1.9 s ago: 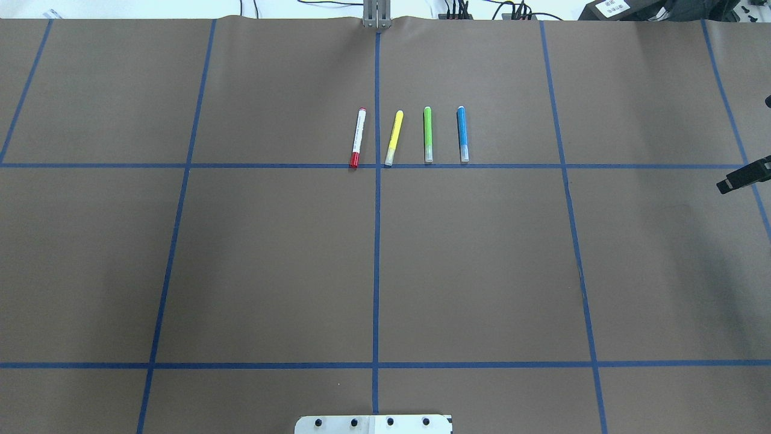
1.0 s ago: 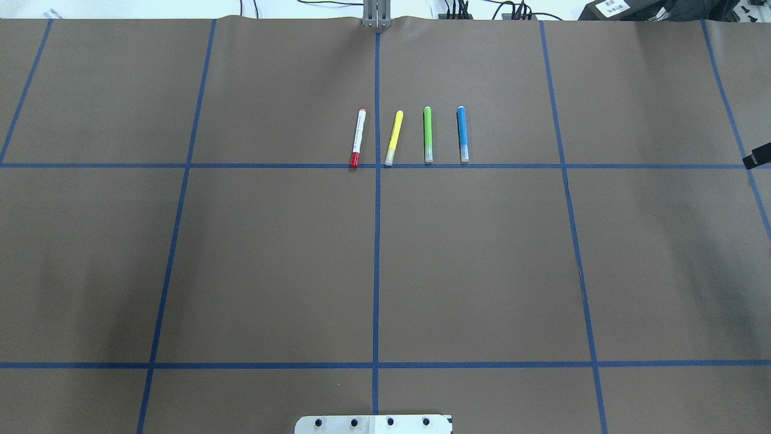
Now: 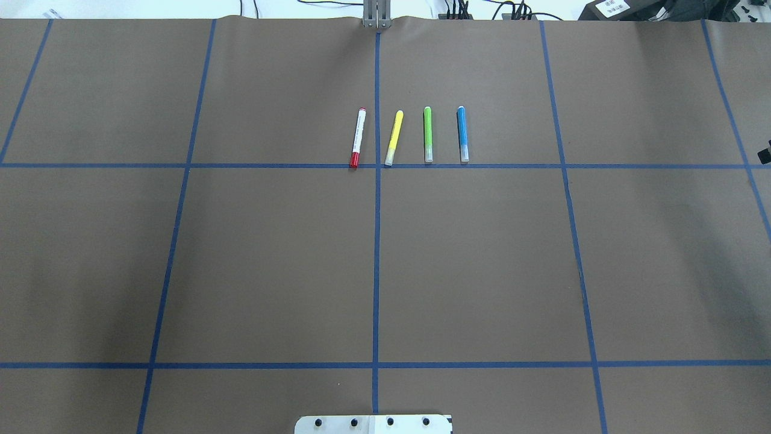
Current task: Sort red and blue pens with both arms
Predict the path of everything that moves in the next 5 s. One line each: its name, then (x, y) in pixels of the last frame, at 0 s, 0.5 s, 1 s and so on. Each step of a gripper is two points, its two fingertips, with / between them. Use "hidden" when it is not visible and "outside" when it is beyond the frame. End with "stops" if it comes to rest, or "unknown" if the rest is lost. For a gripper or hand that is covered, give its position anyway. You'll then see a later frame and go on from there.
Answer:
robot's left gripper: outside outside outside outside outside outside/(30, 166) (127, 153)/(166, 162) (249, 151)/(288, 159) (307, 149)/(340, 157) (330, 154)/(358, 161) (339, 161)/(364, 167)
robot's right gripper: (761, 159)/outside (764, 165)/outside (763, 167)/outside (758, 168)/outside (758, 171)/outside (758, 172)/outside (758, 173)/outside (757, 173)/outside (756, 173)/outside stops

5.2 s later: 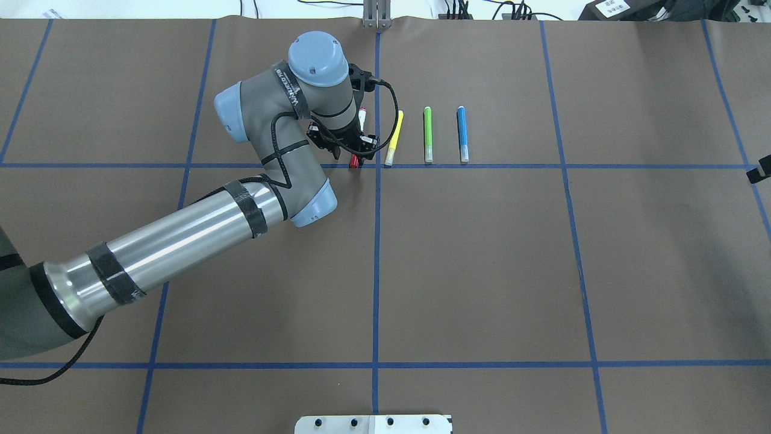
white pen with red cap: (358, 139) (358, 139) (355, 138) (315, 130) (261, 117) (187, 95) hidden hidden hidden hidden hidden
robot's left gripper: (342, 162)/(365, 167) (345, 164)/(365, 169) (352, 167)/(359, 169) (340, 155)/(348, 156) (259, 151)/(266, 151) (144, 120)/(152, 120) (21, 120)/(30, 120) outside outside outside outside
robot's right gripper: (751, 178)/outside (747, 181)/outside (745, 182)/outside (745, 182)/outside (744, 182)/outside (741, 184)/outside (737, 187)/outside (734, 190)/outside (725, 197)/(766, 188) (713, 207)/(753, 198) (705, 217)/(744, 208)

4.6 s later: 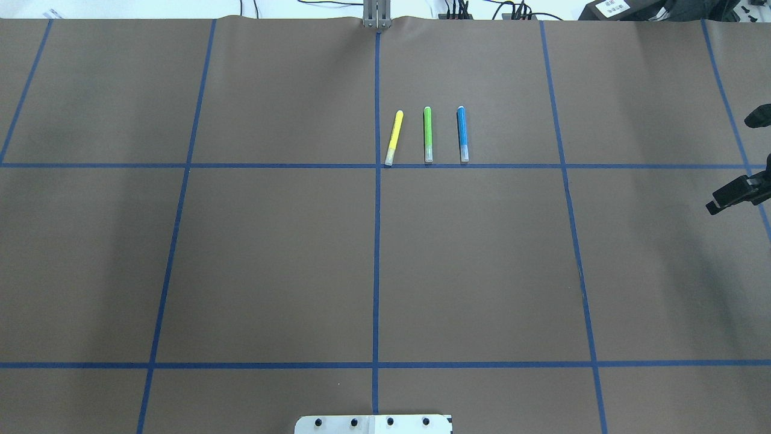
robot's right gripper: (711, 210)/(750, 201) (703, 219)/(741, 210) (696, 225)/(734, 216) (695, 226)/(732, 217) (694, 226)/(731, 217) (691, 225)/(728, 216) (690, 224)/(726, 215) (680, 215)/(718, 207) (666, 200)/(705, 193) (615, 162)/(658, 161) (522, 144)/(565, 147)

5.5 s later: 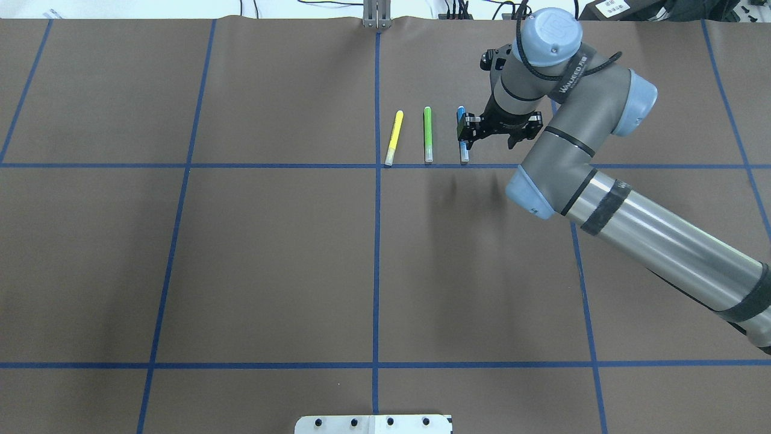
blue pen: (463, 134) (463, 134) (463, 134) (463, 134) (485, 122) (577, 106) (685, 123) (767, 158) hidden hidden hidden
robot's right gripper: (470, 147)/(510, 146) (454, 147)/(484, 149) (453, 151)/(475, 152) (459, 154)/(471, 154) (471, 144)/(478, 145) (563, 121)/(571, 121) (695, 145)/(703, 144) outside outside outside outside

